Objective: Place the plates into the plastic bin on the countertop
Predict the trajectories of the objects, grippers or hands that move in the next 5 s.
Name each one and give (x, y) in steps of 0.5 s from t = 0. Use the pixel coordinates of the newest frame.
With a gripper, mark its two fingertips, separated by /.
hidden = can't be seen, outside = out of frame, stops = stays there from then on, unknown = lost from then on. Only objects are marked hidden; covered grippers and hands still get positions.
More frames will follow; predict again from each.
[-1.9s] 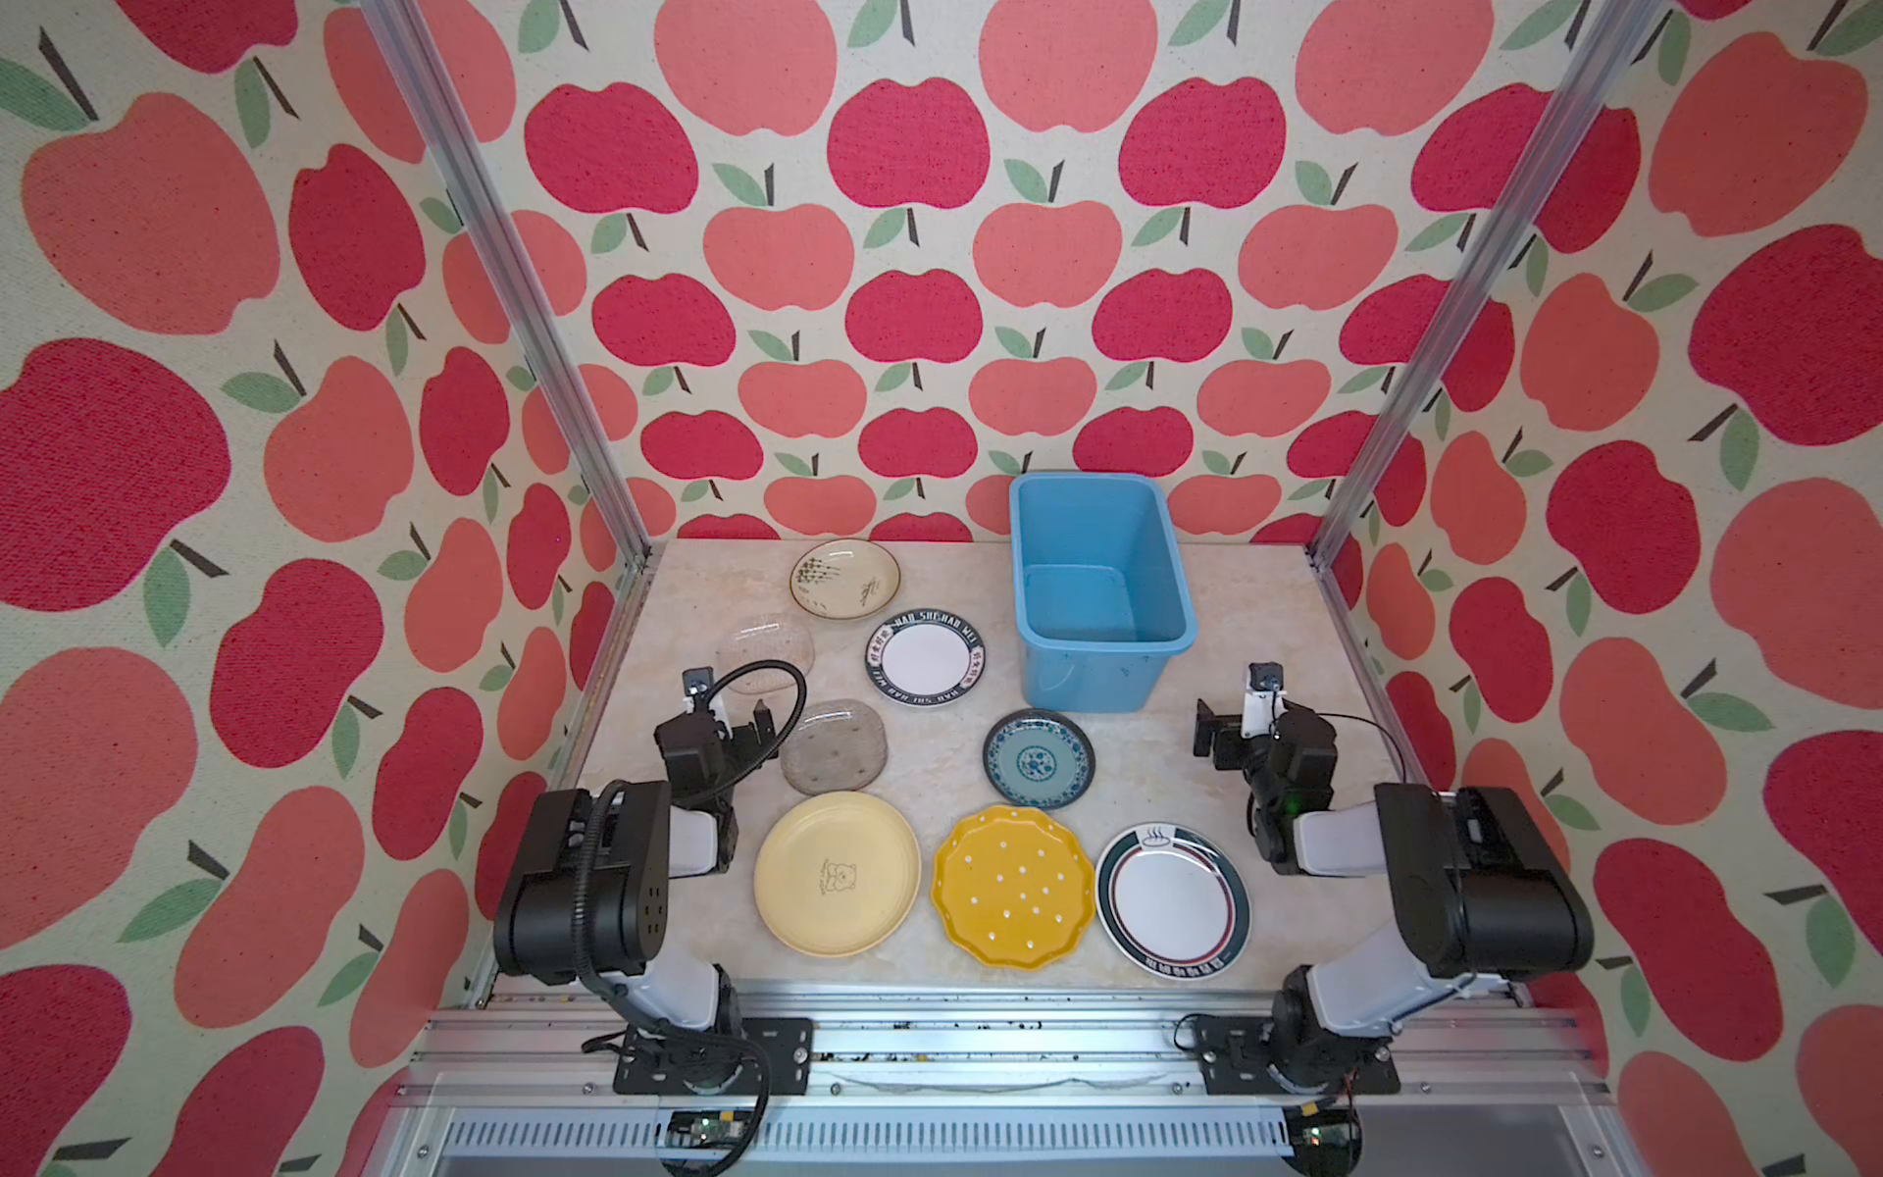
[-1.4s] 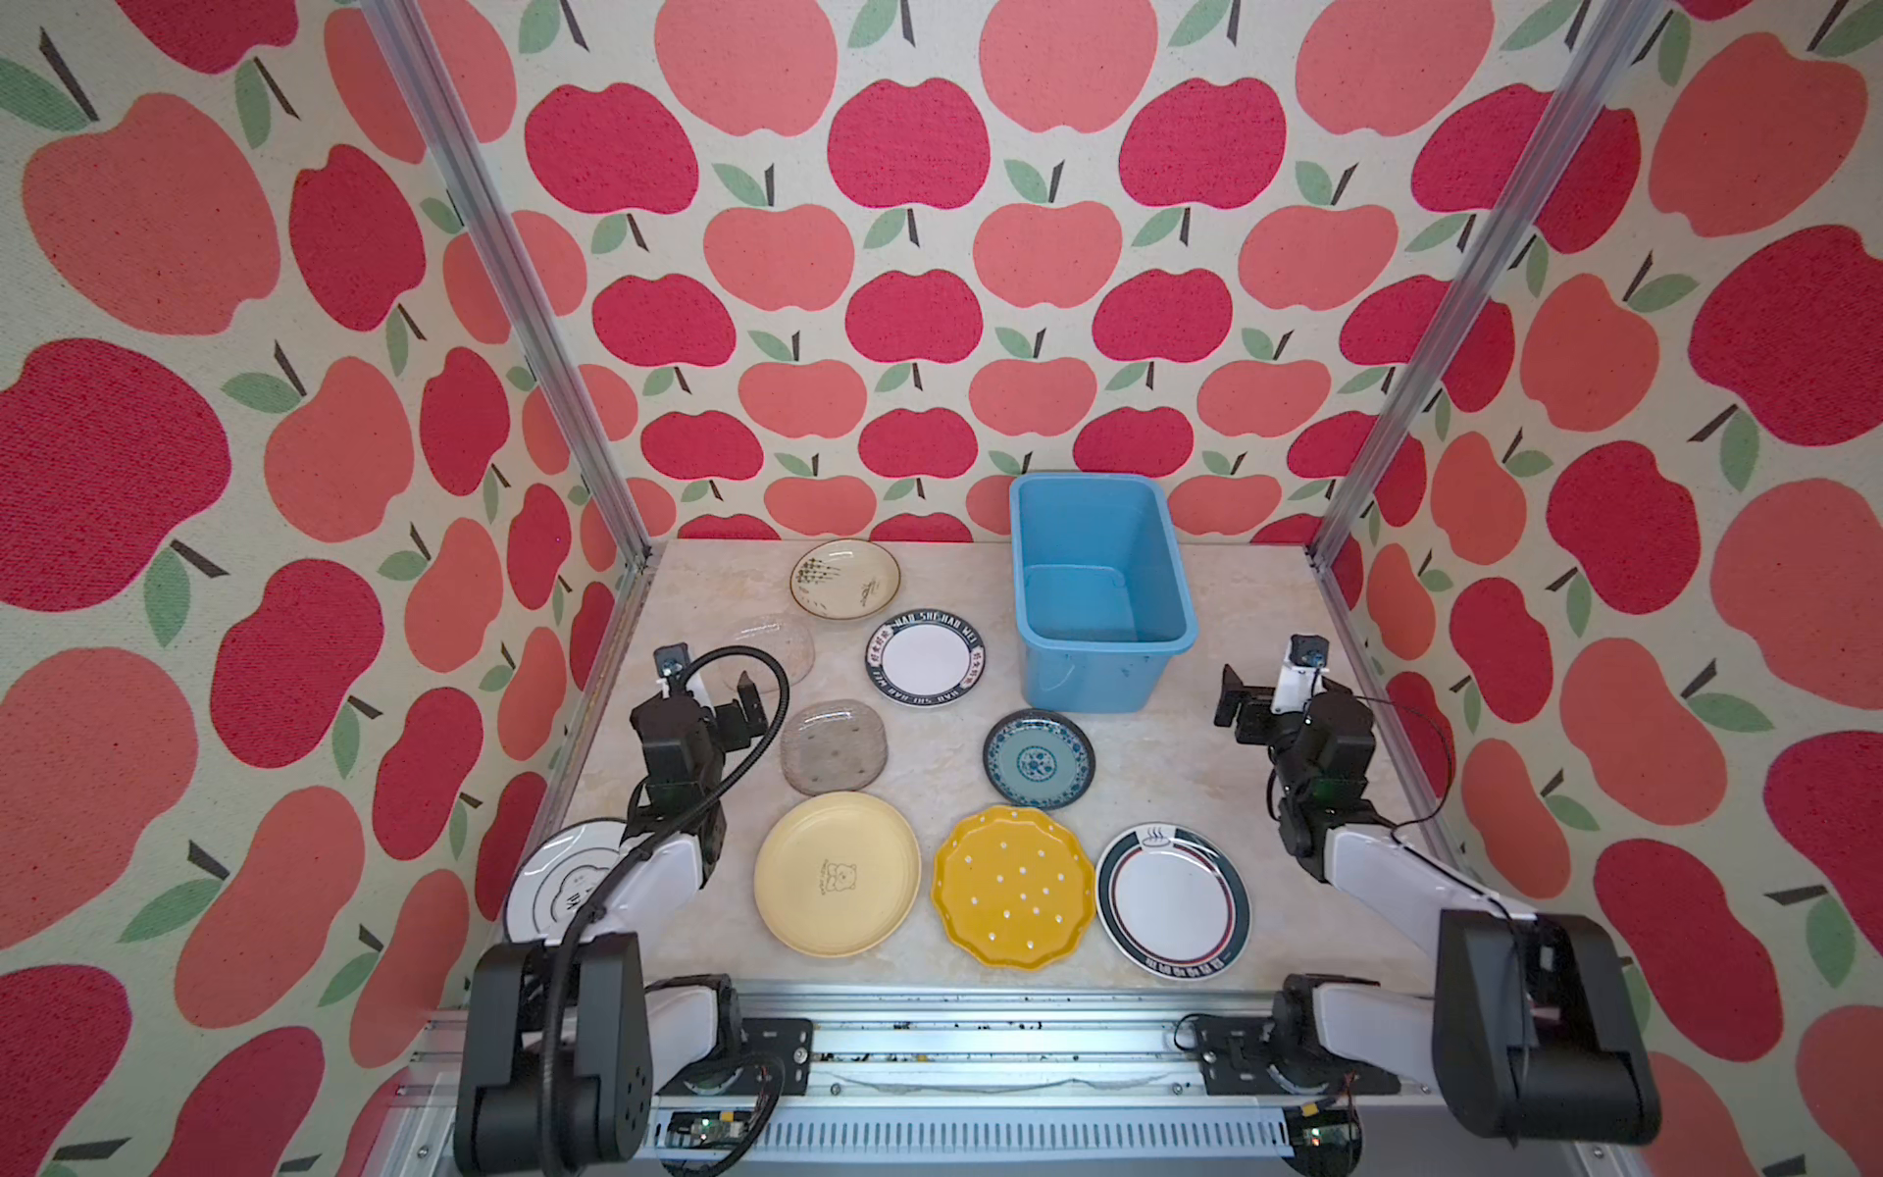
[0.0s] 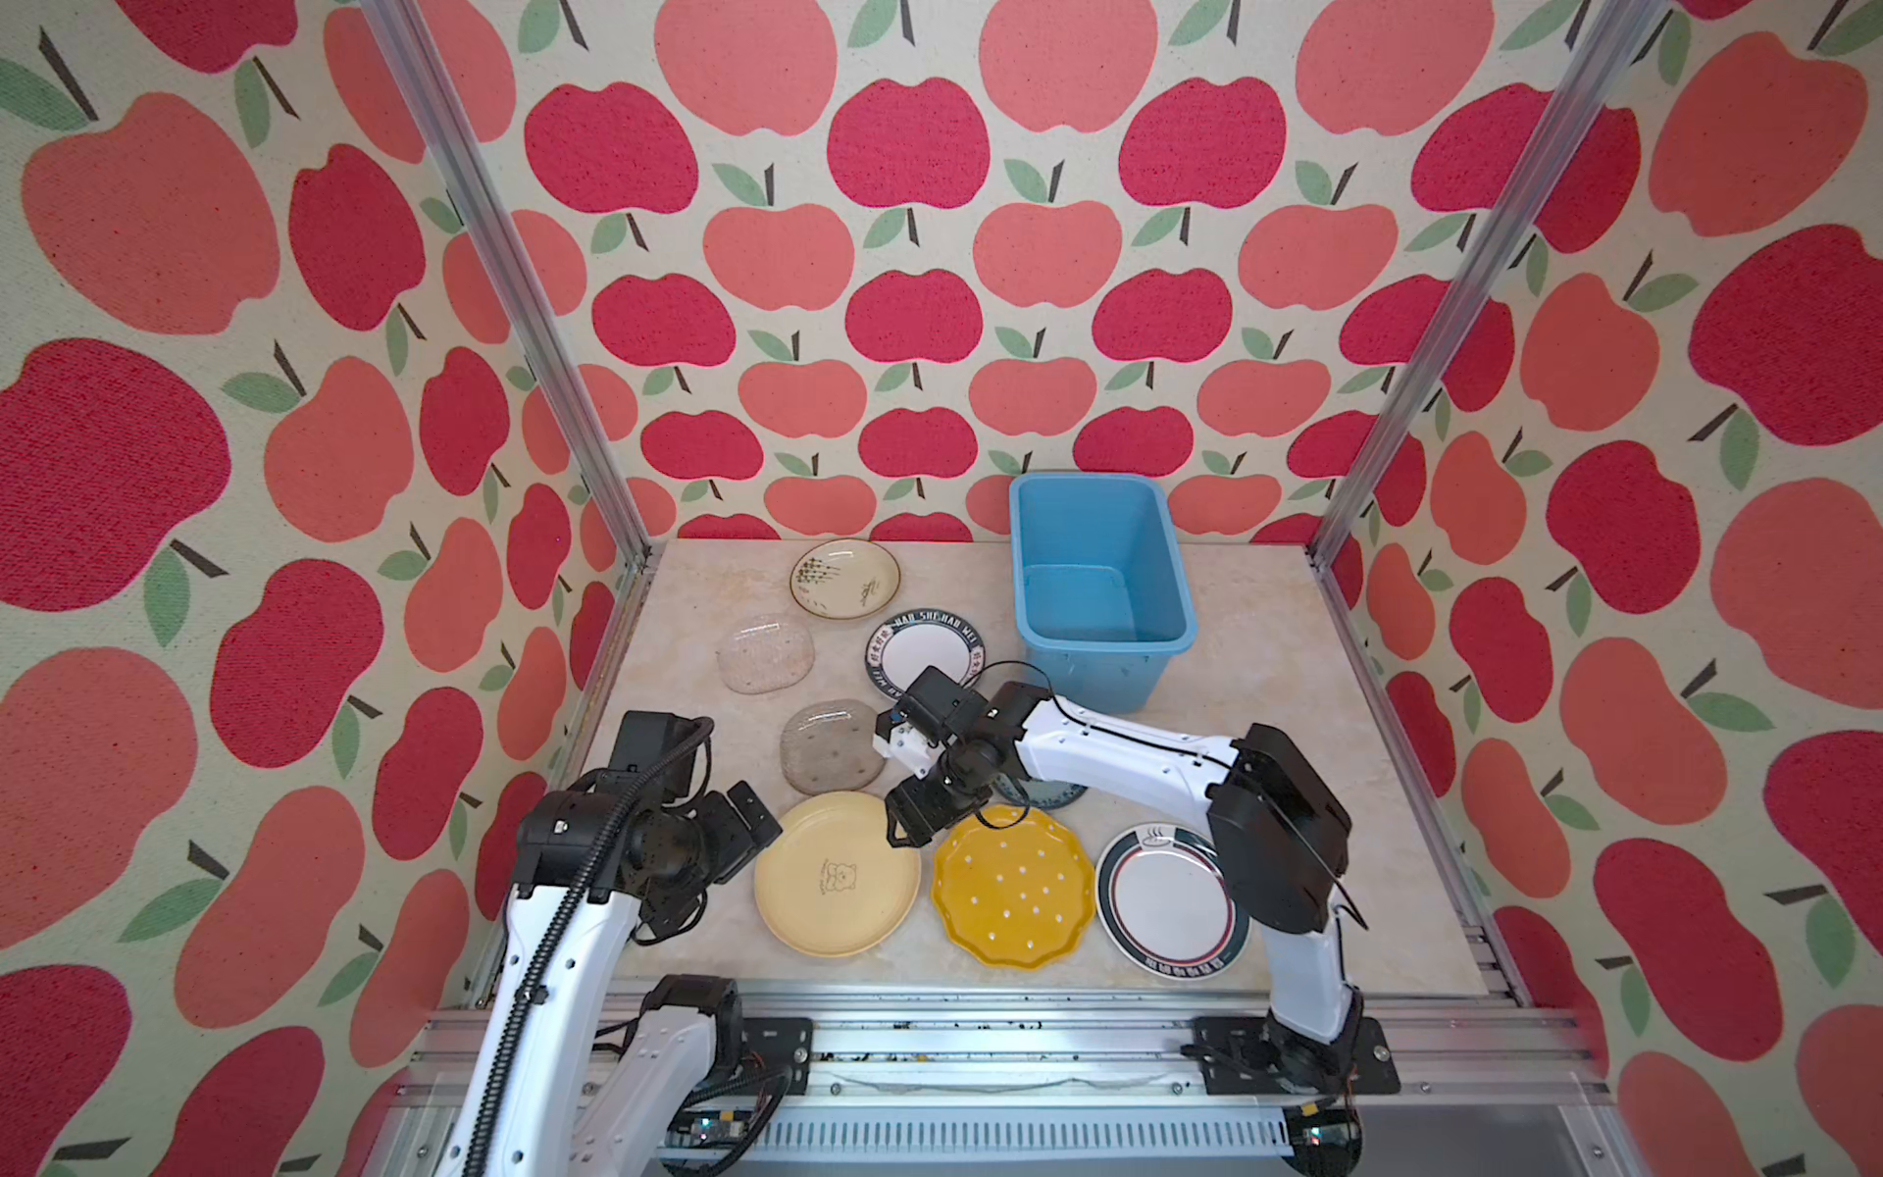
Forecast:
pale yellow plate: (838, 874) (838, 874) (842, 876) (869, 776) (929, 668) (1002, 598) (1074, 529) (1105, 523) (1142, 542) (1178, 561) (1175, 570)
blue plastic bin: (1100, 591) (1100, 591) (1100, 591) (1100, 591) (1100, 591) (1100, 591) (1100, 591) (1119, 592) (1149, 593) (1180, 594) (1177, 593)
robot's left gripper: (700, 897)/(771, 832) (703, 889)/(773, 824) (703, 889)/(773, 824) (735, 805)/(793, 747) (877, 660)/(949, 634) (927, 682)/(1004, 675) (882, 648)/(951, 626) (908, 636)/(974, 616) (907, 640)/(972, 620) (892, 657)/(957, 636) (883, 668)/(950, 647)
robot's right gripper: (892, 842)/(929, 819) (902, 838)/(923, 827) (905, 837)/(907, 836) (911, 780)/(913, 779) (1082, 602)/(1084, 604) (1152, 588)/(1153, 591) (1116, 574)/(1117, 577) (1105, 568)/(1106, 571) (1126, 603)/(1127, 606) (1203, 608)/(1204, 611) (1233, 623)/(1234, 626)

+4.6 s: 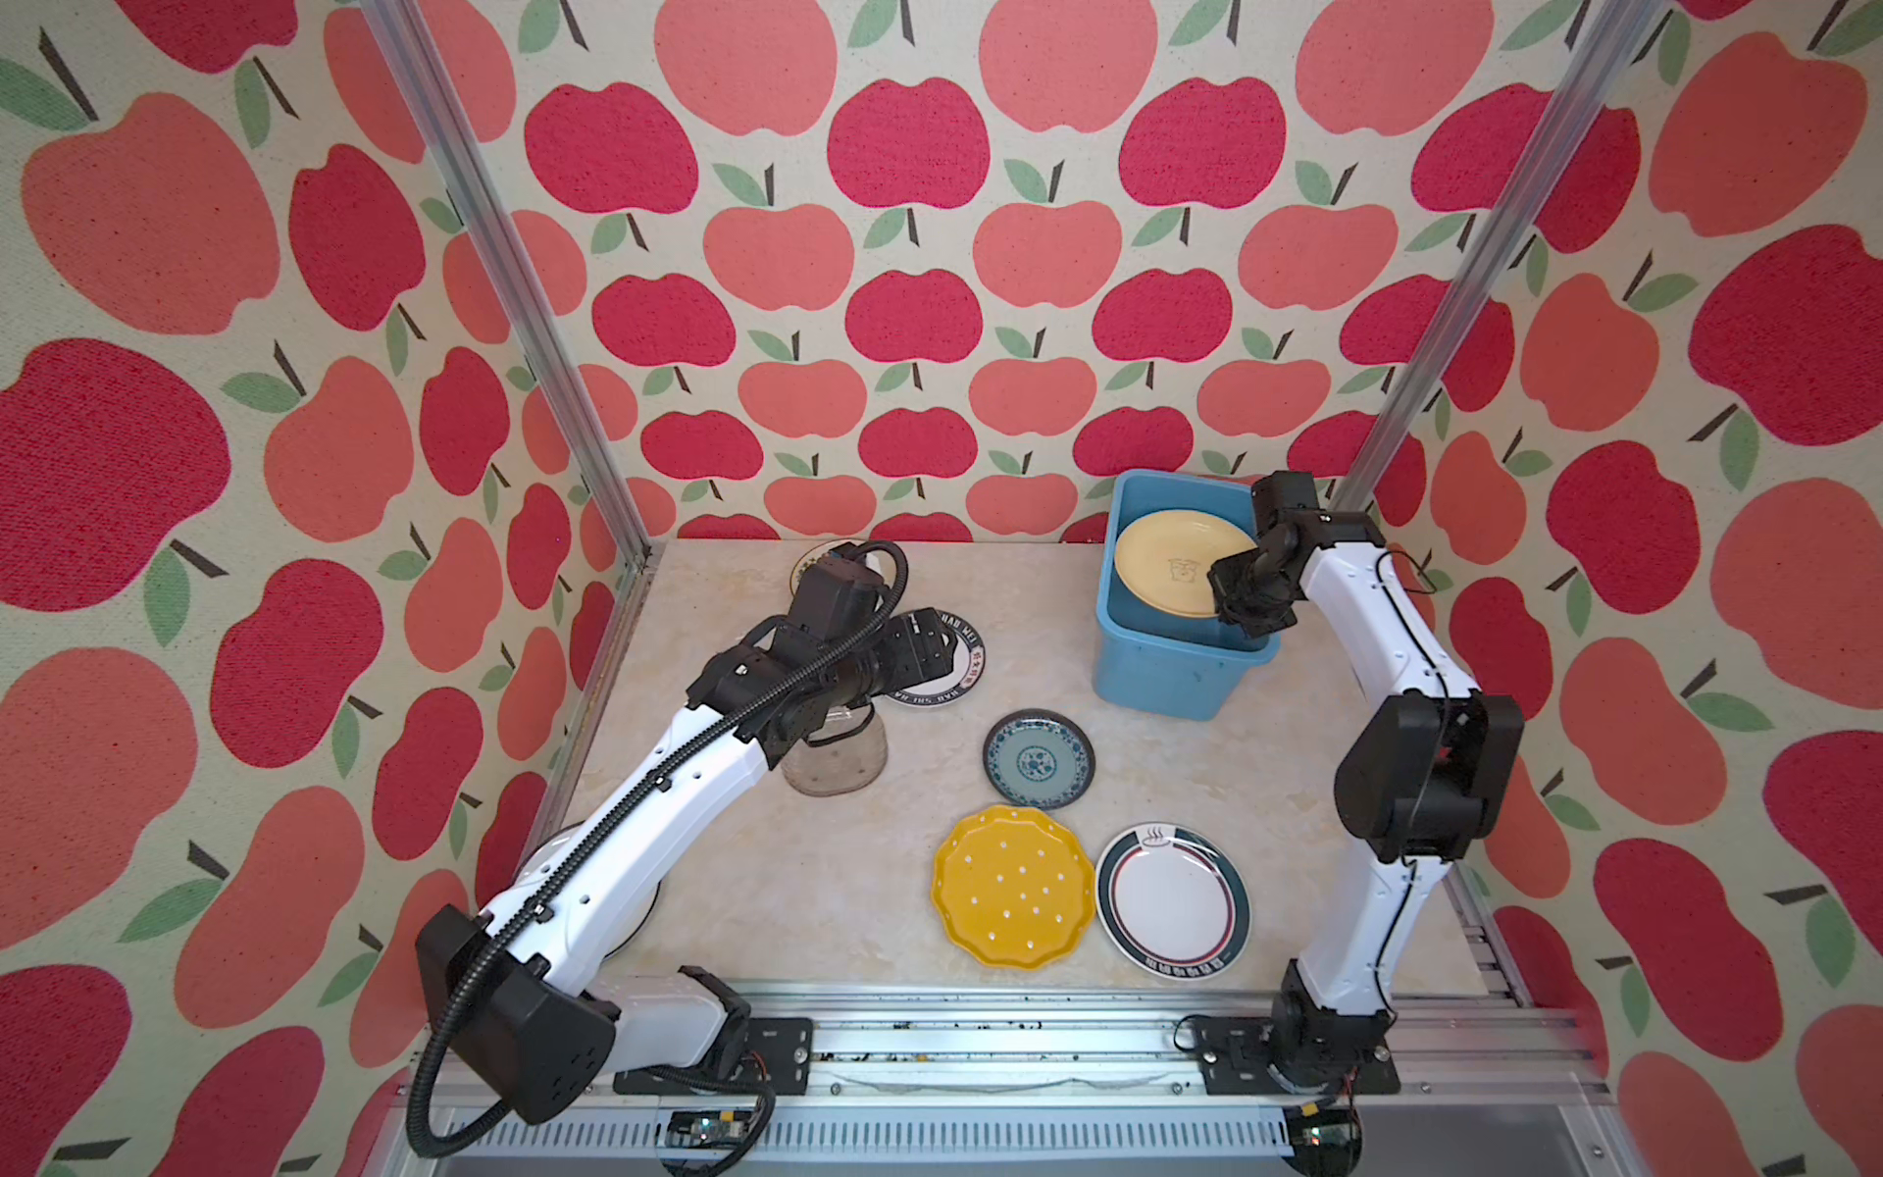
pale yellow plate: (1186, 565) (1173, 572) (1169, 580) (1210, 602) (1260, 626) (1245, 600) (1220, 604) (1201, 617) stops
blue plastic bin: (1186, 594) (1174, 593) (1171, 593) (1205, 606) (1246, 627) (1247, 626) (1230, 623) (1220, 620) stops
robot's left gripper: (889, 659)/(955, 638) (883, 672)/(949, 652) (881, 674)/(947, 654) (882, 675)/(949, 655) (867, 675)/(935, 654) (870, 682)/(937, 661) (874, 691)/(940, 670) (872, 697)/(937, 675) stops
robot's right gripper: (1221, 614)/(1222, 616) (1228, 615)/(1229, 618) (1201, 636)/(1203, 638) (1268, 645)/(1270, 647) (1330, 672)/(1332, 675) (1285, 649)/(1286, 652) (1242, 660)/(1243, 663) (1221, 665)/(1221, 668) (1205, 669)/(1208, 675) (1204, 664)/(1209, 677) (1211, 613)/(1227, 651)

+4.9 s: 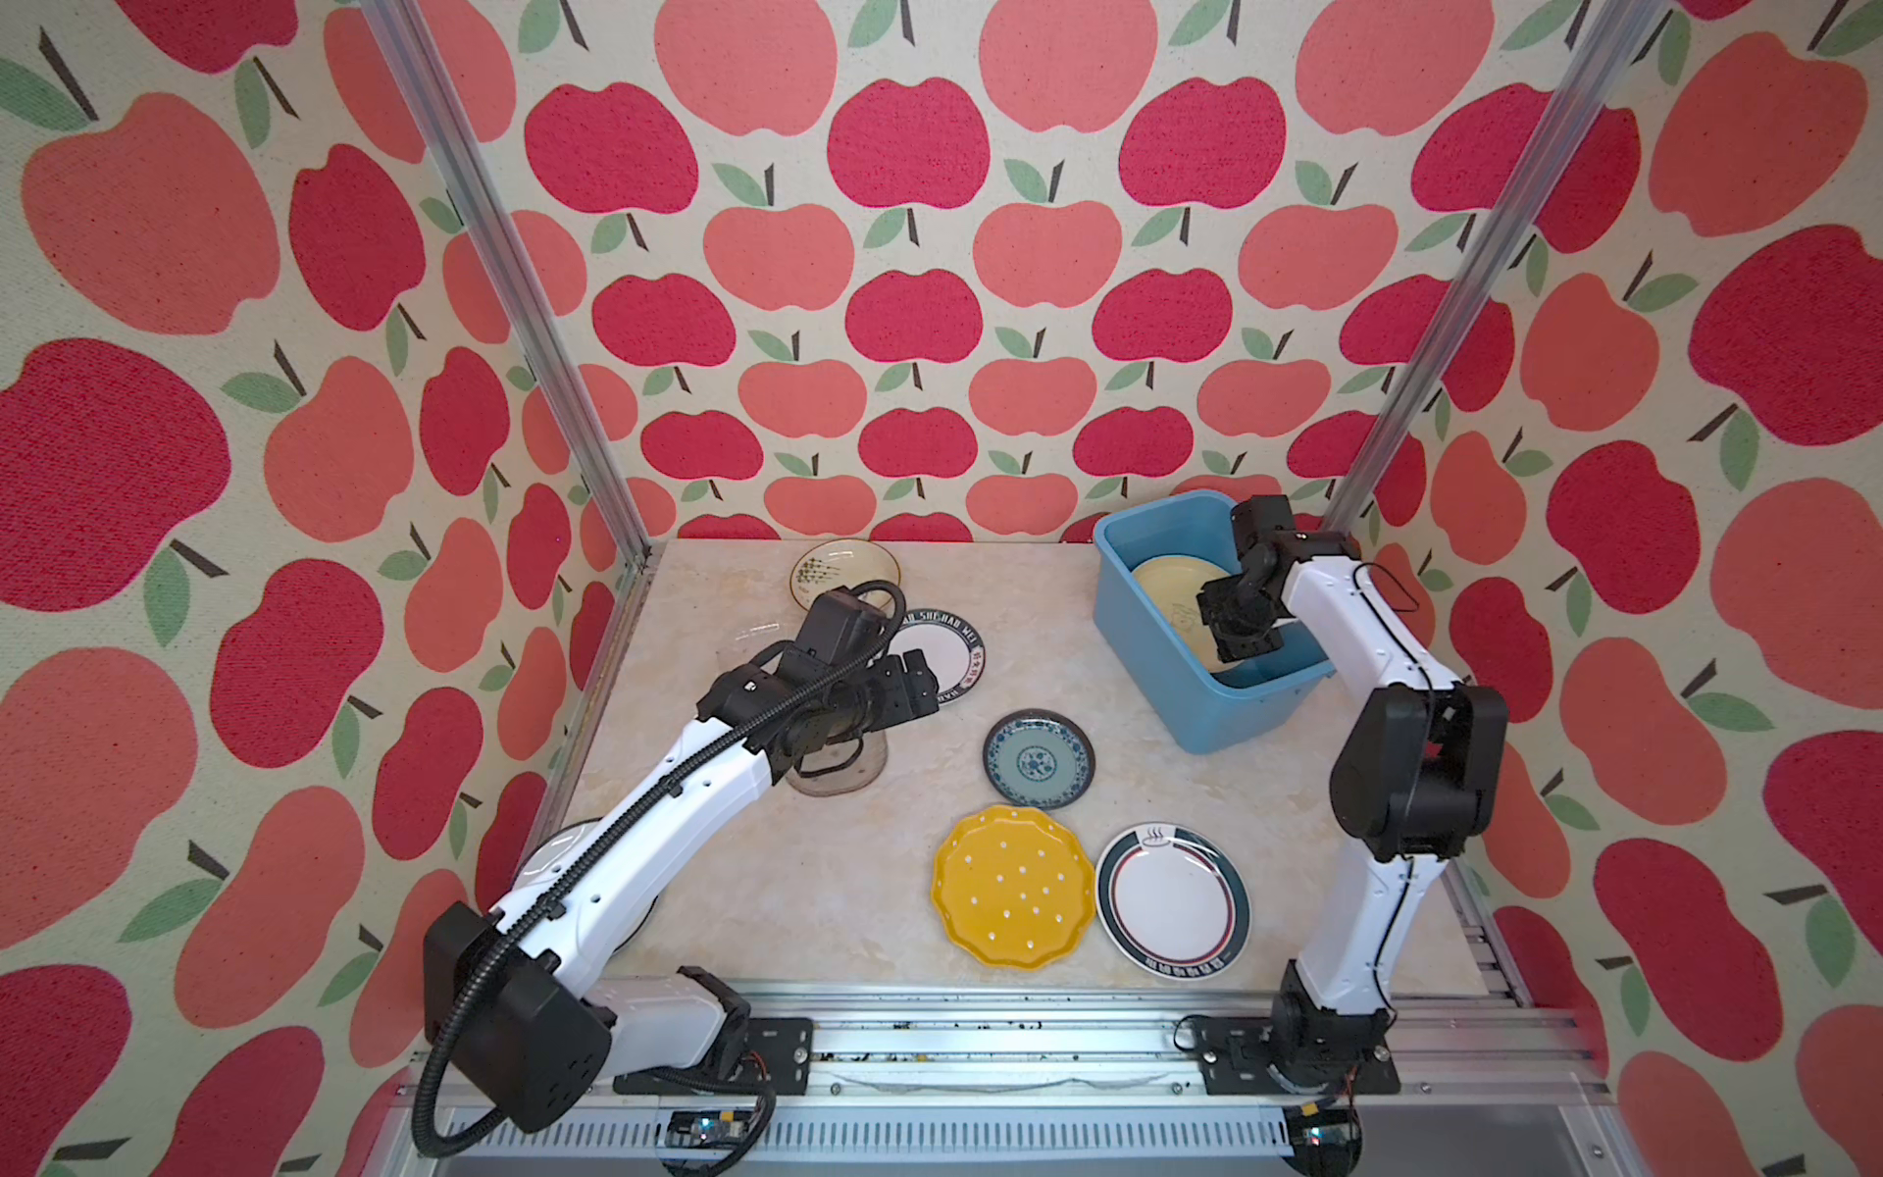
robot's left gripper: (869, 705)/(935, 683) (845, 733)/(920, 708) (872, 830)/(952, 800) (886, 919)/(956, 874) (918, 933)/(978, 885) (933, 934)/(980, 893) (941, 929)/(976, 896) (940, 930)/(971, 900) (937, 933)/(969, 903) (927, 937)/(954, 913) (928, 932)/(936, 924)
robot's right gripper: (1209, 623)/(1223, 656) (1220, 540)/(1265, 600) (1093, 715)/(1159, 727) (1069, 820)/(1130, 817) (1051, 839)/(1105, 835) (1042, 848)/(1086, 845) (1039, 853)/(1071, 850) (1034, 828)/(1055, 824) stops

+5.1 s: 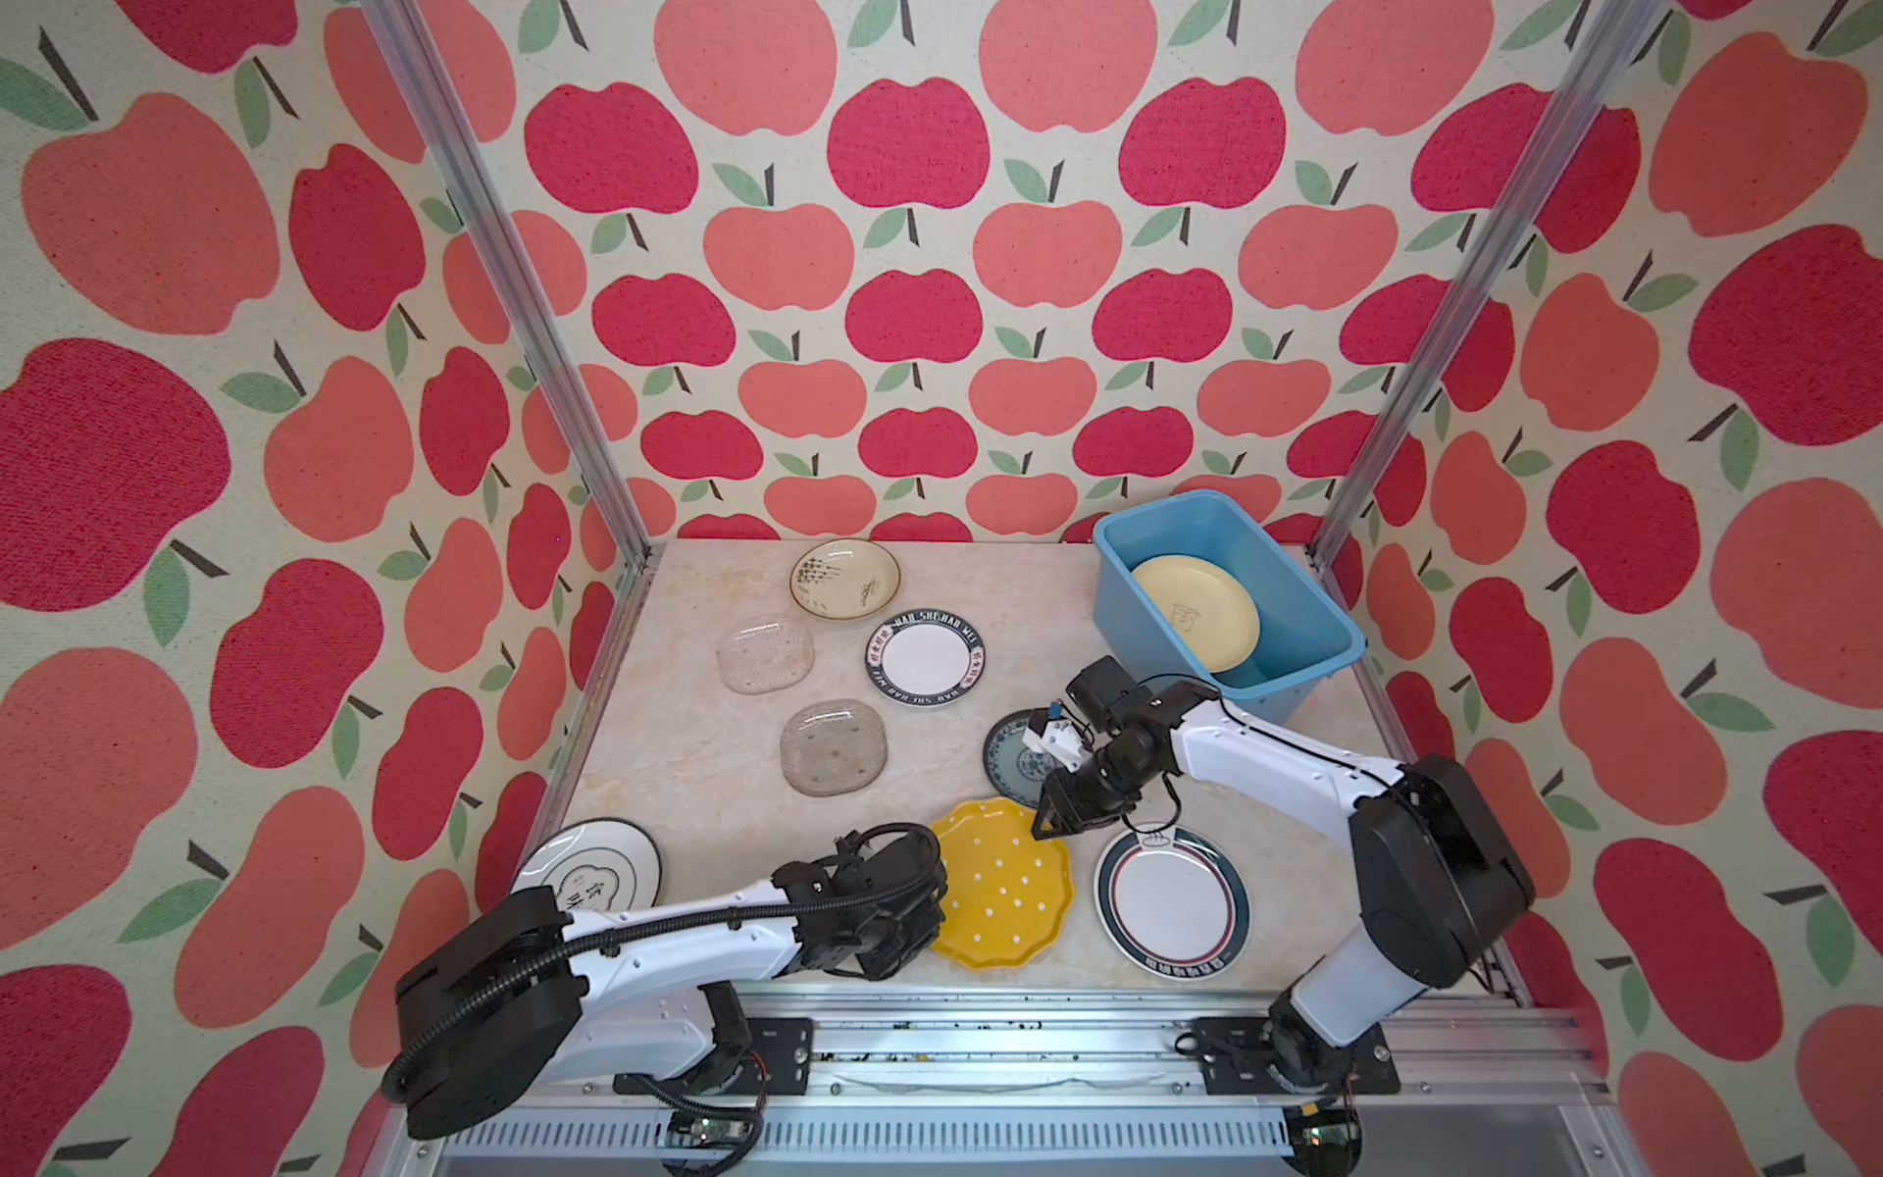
yellow polka-dot plate: (994, 883) (973, 876) (941, 866) (939, 861) (933, 854) (933, 845) (999, 762) (1114, 604) (1185, 558) (1191, 582) (1198, 604)
robot's left gripper: (928, 931)/(936, 924) (912, 929)/(916, 924) (888, 924)/(891, 919) (888, 927)/(891, 922) (889, 923)/(892, 919) (885, 911)/(888, 906) (858, 798)/(891, 761) (843, 662)/(905, 643) (927, 655)/(994, 657) (945, 664)/(1012, 673) (948, 668)/(1017, 678)
robot's right gripper: (1031, 837)/(1048, 833) (1019, 843)/(1042, 841) (1003, 859)/(1028, 861) (983, 844)/(1009, 851) (965, 840)/(981, 845) (971, 834)/(981, 837) (1034, 756)/(1047, 760) (1152, 584)/(1159, 596) (1219, 575)/(1222, 589) (1231, 588)/(1232, 602) (1221, 613)/(1223, 627)

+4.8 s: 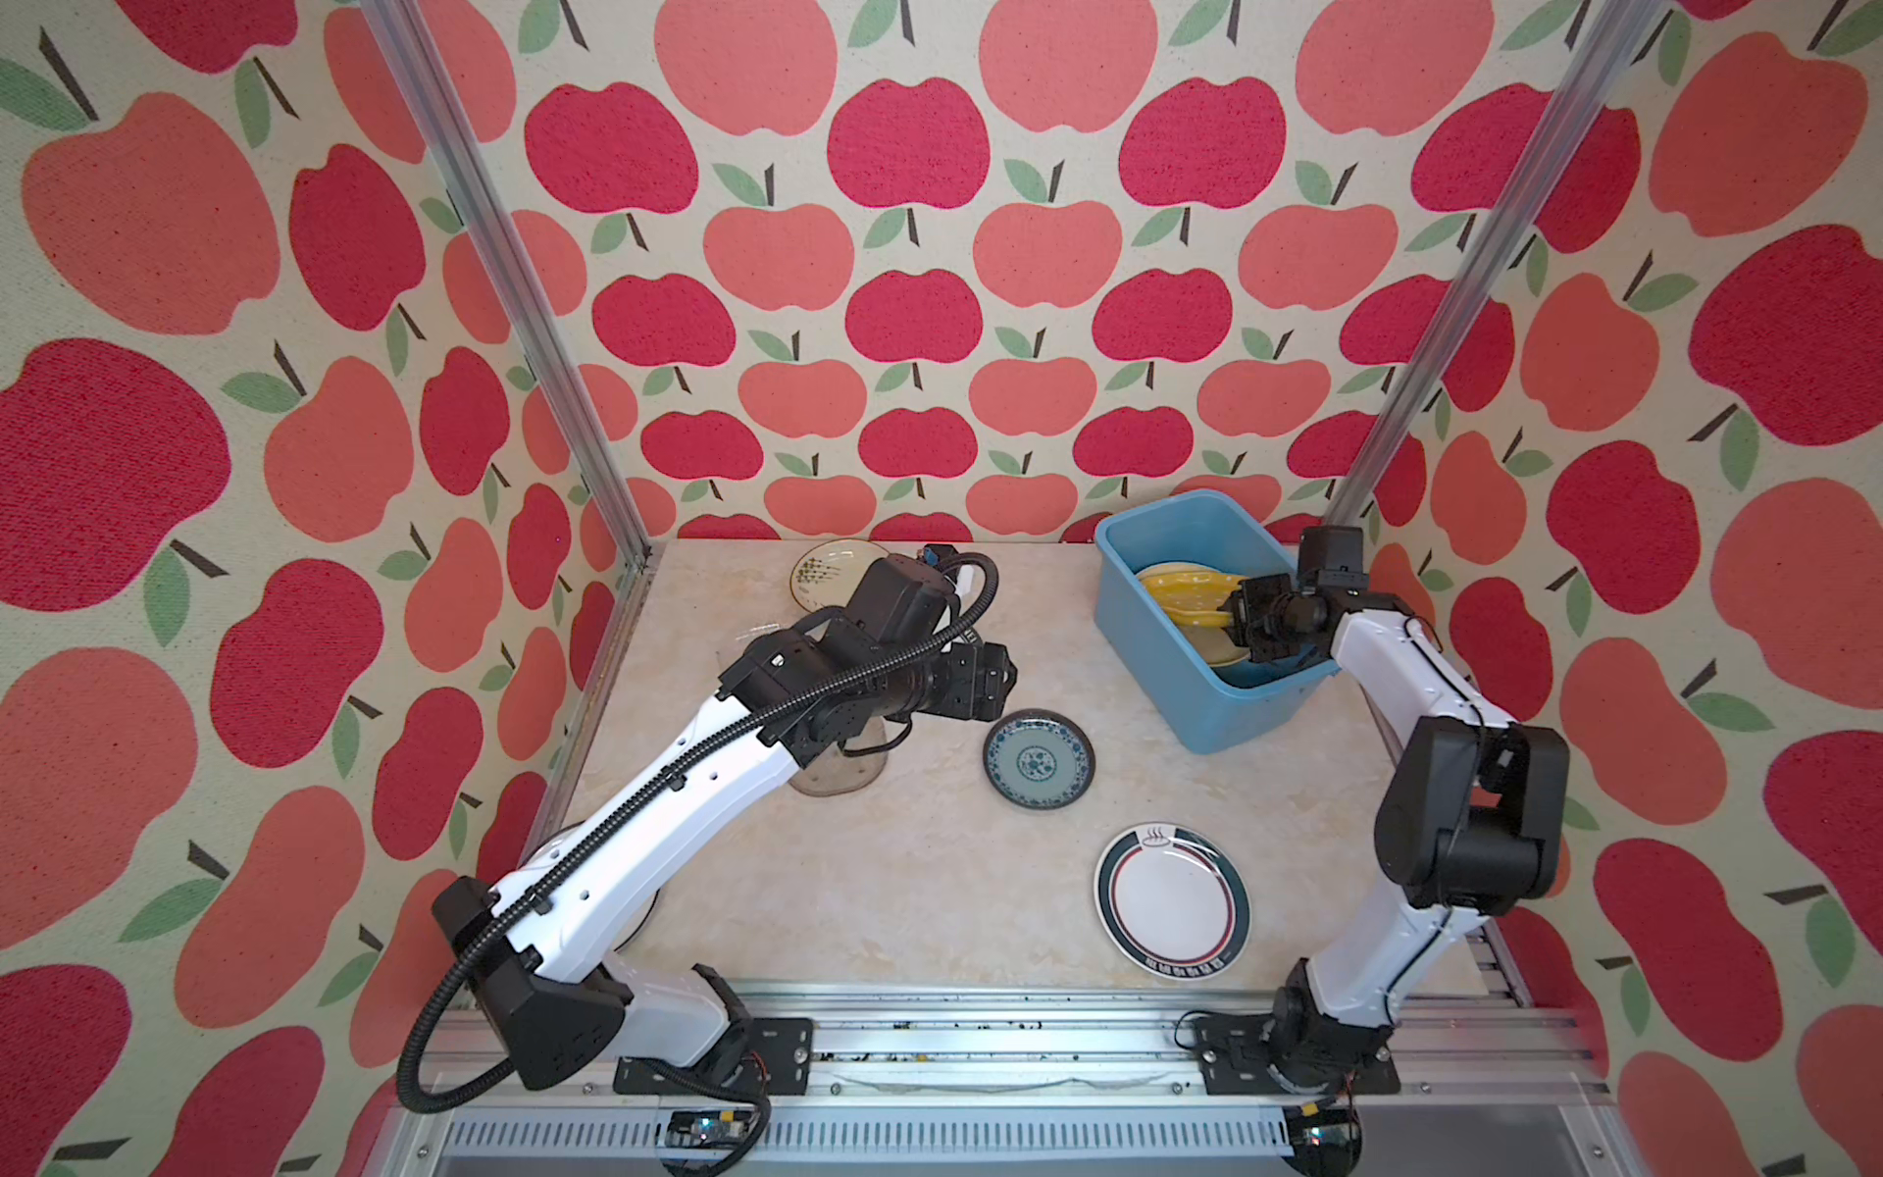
robot's left gripper: (947, 667)/(1015, 677) (949, 674)/(1017, 684) (947, 671)/(1016, 679) (945, 659)/(1015, 667) (934, 660)/(1006, 668) (917, 663)/(989, 666) (818, 748)/(885, 717) (757, 768)/(811, 715) (780, 714)/(830, 671) (785, 697)/(838, 653) (784, 694)/(839, 649)
robot's right gripper: (1223, 607)/(1224, 621) (1214, 628)/(1217, 642) (1215, 630)/(1220, 645) (1220, 629)/(1242, 662) (1227, 569)/(1260, 598) (1174, 555)/(1206, 580) (1058, 611)/(1090, 623) (989, 677)/(1021, 682) (964, 671)/(996, 682) (965, 654)/(992, 666) (966, 659)/(970, 661)

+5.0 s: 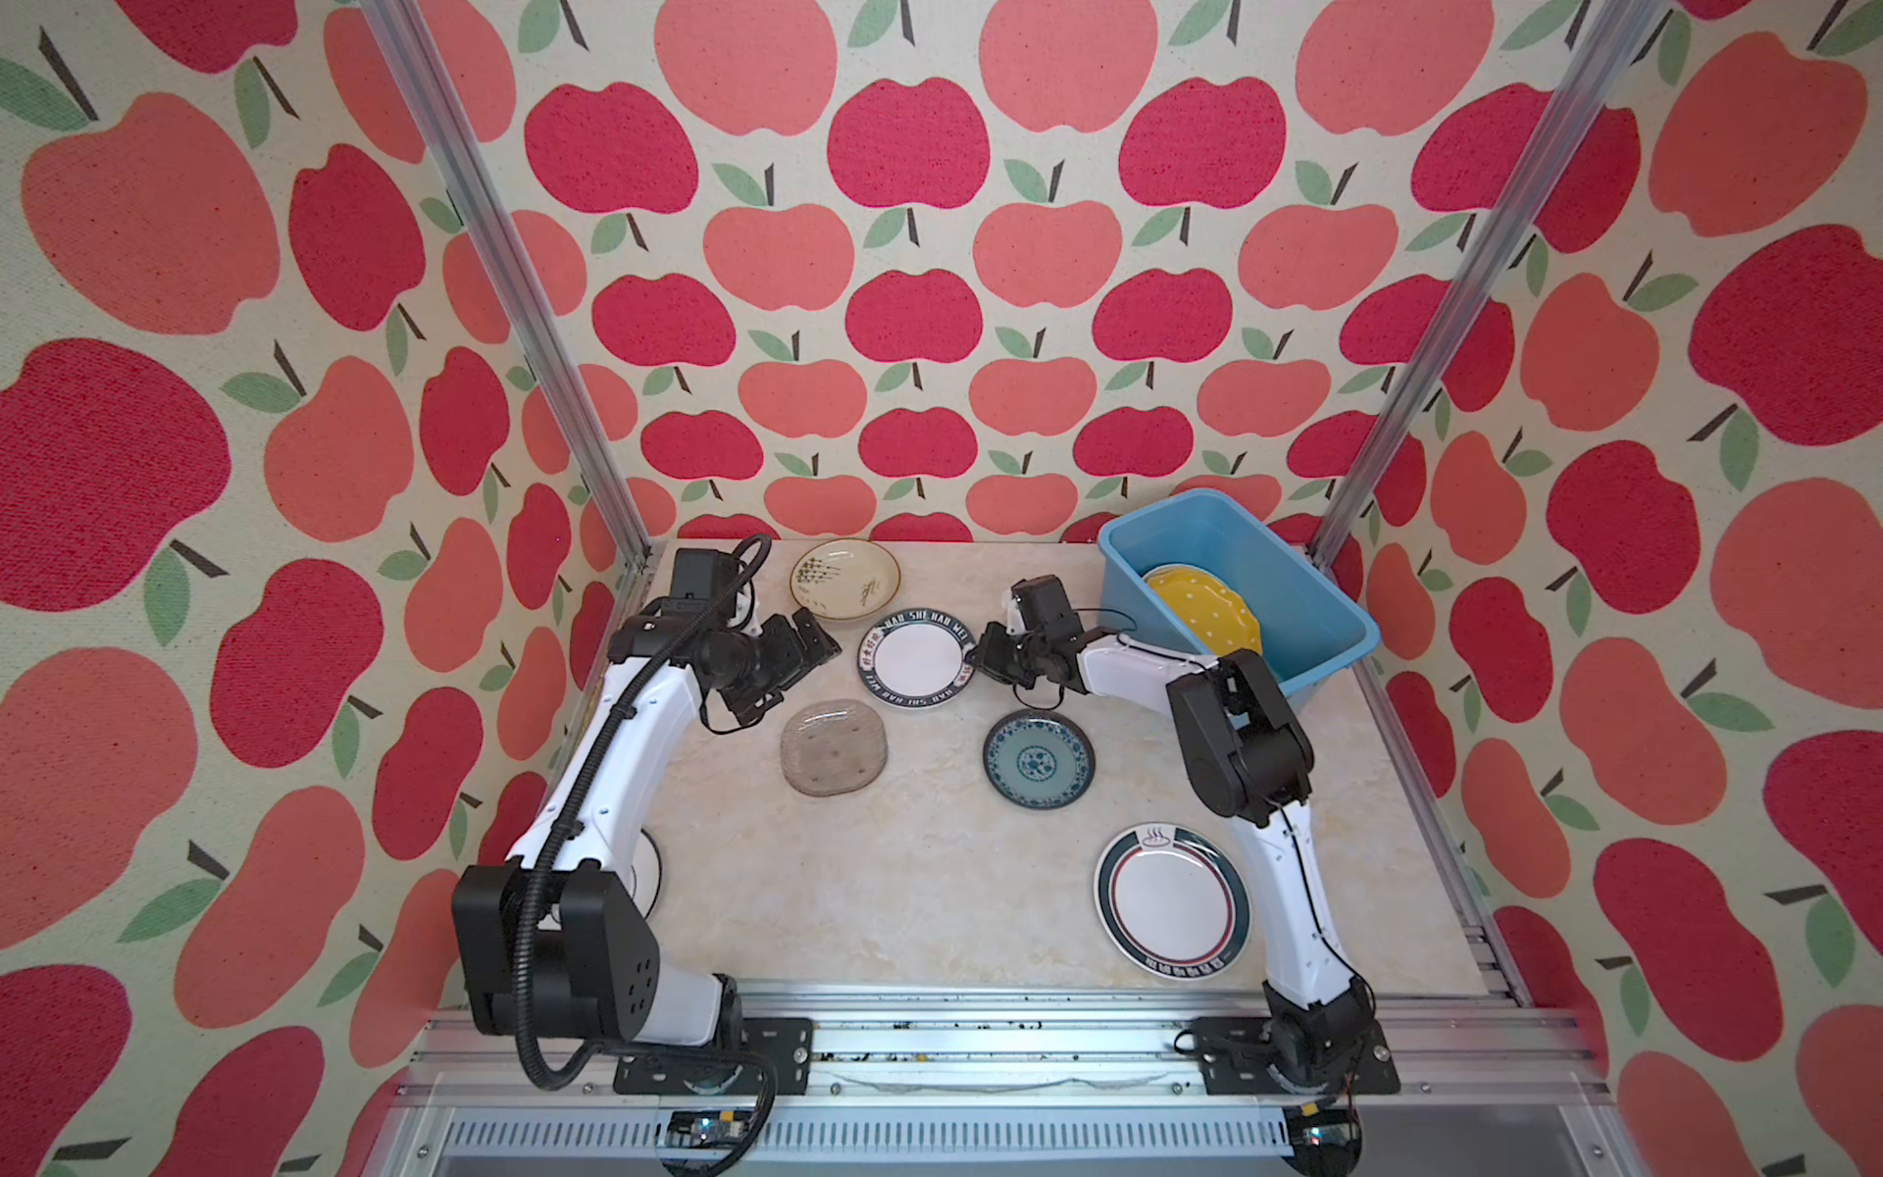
white plate with dark lettered rim: (915, 656) (924, 653) (957, 652) (991, 651) (1027, 639) (1061, 623) (1092, 592) (1127, 568) (1150, 578) (1159, 577) (1203, 574)
robot's left gripper: (784, 694)/(839, 649) (780, 679)/(836, 637) (822, 708)/(887, 679) (872, 685)/(928, 656) (937, 651)/(955, 641) (988, 620)/(991, 619) (1021, 582)/(1024, 581) (1056, 558)/(1059, 556) (1082, 569)/(1084, 567) (1089, 572)/(1092, 570) (1073, 576)/(1112, 547)
robot's right gripper: (966, 659)/(970, 661) (974, 645)/(977, 646) (1020, 584)/(1022, 586) (1068, 629)/(1071, 630) (1096, 643)/(1098, 645) (1130, 625)/(1140, 638) (1219, 596)/(1249, 627) (1225, 591)/(1244, 630) (1202, 594)/(1208, 624) (1205, 593)/(1206, 596) (1222, 599)/(1222, 602)

